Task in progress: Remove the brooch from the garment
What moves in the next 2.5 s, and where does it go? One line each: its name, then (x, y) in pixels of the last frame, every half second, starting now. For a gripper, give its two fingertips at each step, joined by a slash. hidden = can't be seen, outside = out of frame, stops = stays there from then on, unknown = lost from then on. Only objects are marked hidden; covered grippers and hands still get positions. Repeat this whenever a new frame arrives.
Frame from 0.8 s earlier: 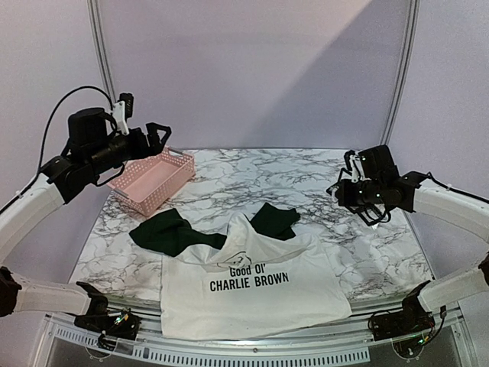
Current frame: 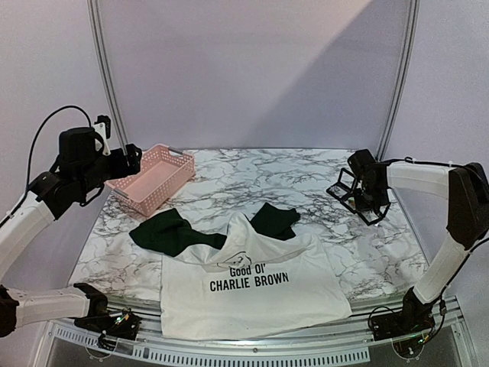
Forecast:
robot's right gripper: (371, 205)/(371, 204) (374, 207)/(374, 207) (373, 210)/(376, 209) (365, 211)/(375, 209) (346, 196)/(368, 195) (363, 176)/(386, 182)

